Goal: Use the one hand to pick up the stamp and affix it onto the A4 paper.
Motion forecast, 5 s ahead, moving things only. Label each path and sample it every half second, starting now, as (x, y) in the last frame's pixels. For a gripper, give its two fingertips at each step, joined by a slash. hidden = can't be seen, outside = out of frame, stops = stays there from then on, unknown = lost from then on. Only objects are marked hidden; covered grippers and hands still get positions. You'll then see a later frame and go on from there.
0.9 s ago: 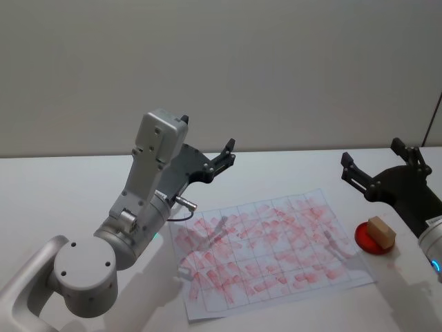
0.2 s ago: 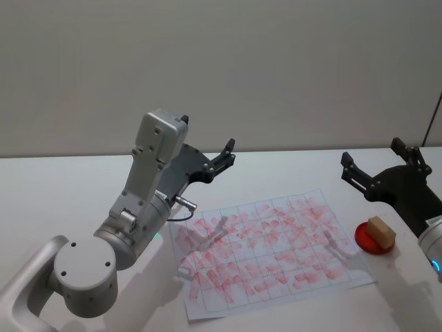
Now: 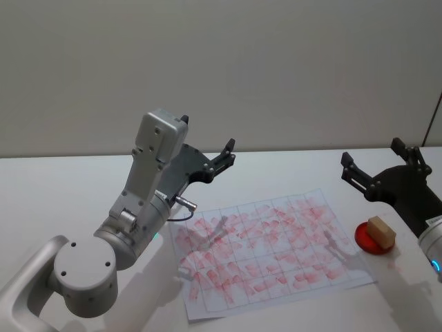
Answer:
wooden block stamp: (381, 232) (381, 232) (381, 232) (381, 232) (381, 232) (381, 232) (381, 232) (380, 232) (376, 224) (360, 200) (337, 193)
robot's right gripper: (345, 159)/(391, 144) (345, 160)/(392, 145) (360, 182)/(409, 170) (373, 218)/(423, 209) (370, 228)/(417, 218) (360, 233)/(404, 222) (360, 234)/(395, 225) (368, 232)/(384, 228) (371, 229)/(381, 227) (356, 199)/(366, 195) (320, 186)/(329, 181)

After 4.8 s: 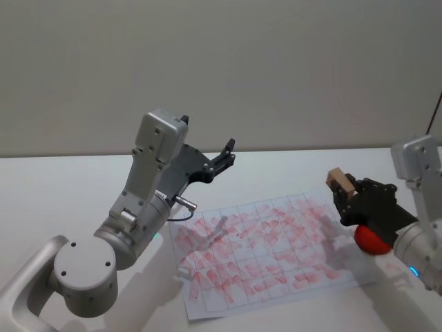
wooden block stamp: (341, 185) (330, 205) (318, 225) (307, 246) (305, 243) (313, 224) (334, 202) (367, 214) (386, 227) (389, 231) (389, 234)
robot's right gripper: (335, 185)/(345, 181) (305, 202)/(313, 196) (302, 236)/(310, 230) (302, 247)/(309, 241) (299, 249)/(306, 244) (302, 226)/(310, 220) (330, 202)/(339, 196) (365, 220)/(374, 216) (381, 229)/(390, 225) (380, 231)/(395, 225) (371, 235)/(405, 221)

